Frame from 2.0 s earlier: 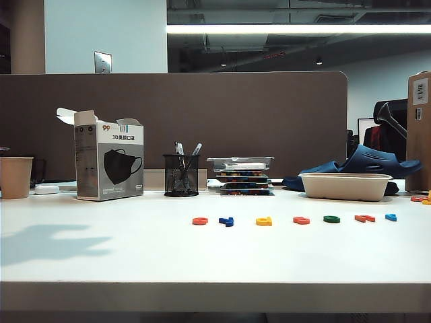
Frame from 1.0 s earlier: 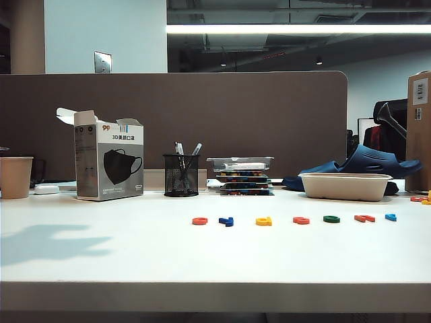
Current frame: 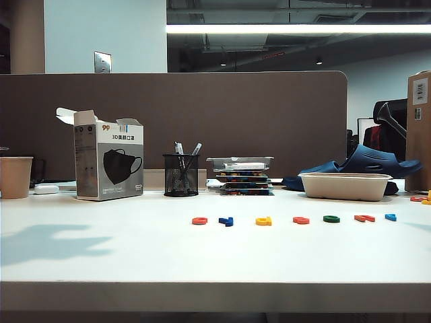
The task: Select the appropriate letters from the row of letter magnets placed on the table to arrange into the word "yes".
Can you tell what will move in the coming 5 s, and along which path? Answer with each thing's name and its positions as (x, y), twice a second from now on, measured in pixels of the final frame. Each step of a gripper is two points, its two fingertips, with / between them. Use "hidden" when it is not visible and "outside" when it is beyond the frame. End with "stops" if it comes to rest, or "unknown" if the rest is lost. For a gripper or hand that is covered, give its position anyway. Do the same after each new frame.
robot's right gripper: outside (308, 33)/(309, 34) (261, 82)/(262, 83) (234, 111)/(235, 112) (201, 139)/(211, 146) (201, 170)/(210, 175) (204, 199)/(213, 203) (211, 213)/(221, 215) (212, 219)/(221, 220) (216, 221)/(225, 221) (223, 222)/(228, 222)

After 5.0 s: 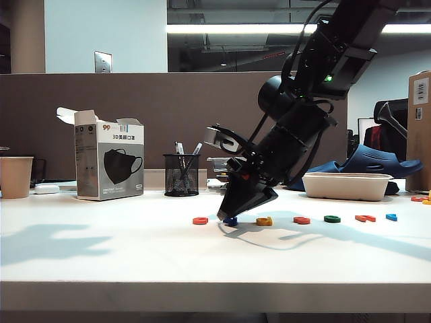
dark blue letter y magnet: (230, 221) (232, 221) (233, 221) (235, 221) (236, 221) (238, 221) (243, 217) (238, 197) (242, 197) (247, 195) (252, 215)
robot's right gripper: (223, 222)/(228, 222) (225, 222)/(231, 222) (225, 225)/(232, 223) (226, 226)/(232, 224) (229, 225)/(231, 225) (229, 225)/(231, 224) (235, 221)/(236, 221) (226, 197)/(228, 196) (231, 198)/(233, 199) (236, 196)/(239, 196) (240, 216)/(242, 216)

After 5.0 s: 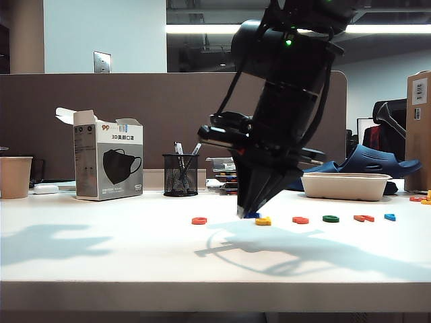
dark blue letter y magnet: (252, 215) (250, 223) (249, 231) (249, 237) stops
robot's right gripper: (240, 215)/(242, 216) (238, 228)/(241, 228) (237, 227)/(240, 227) (234, 234)/(237, 234) (225, 234)/(241, 234) (211, 202)/(227, 204) (257, 159)/(271, 160) (308, 154)/(330, 153) (315, 190)/(342, 189) (317, 212)/(344, 210) (317, 219)/(344, 217)

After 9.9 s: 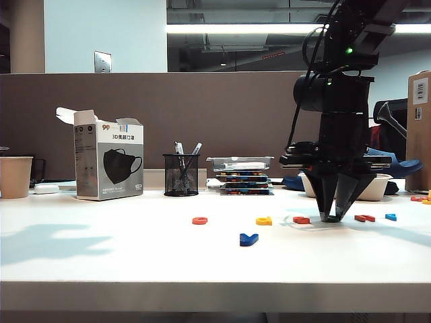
green letter e magnet: (331, 219) (330, 208) (334, 196) (336, 173) (310, 157) (286, 178) (291, 221) (294, 235) (288, 233) (285, 233) (284, 233)
robot's right gripper: (325, 221)/(337, 220) (324, 212)/(335, 212) (327, 197)/(339, 197) (327, 170)/(341, 172) (299, 157)/(314, 158) (280, 183)/(296, 184) (284, 225)/(301, 226) (283, 234)/(300, 236) (278, 231)/(294, 234) (274, 232)/(291, 234) (272, 232)/(292, 235)

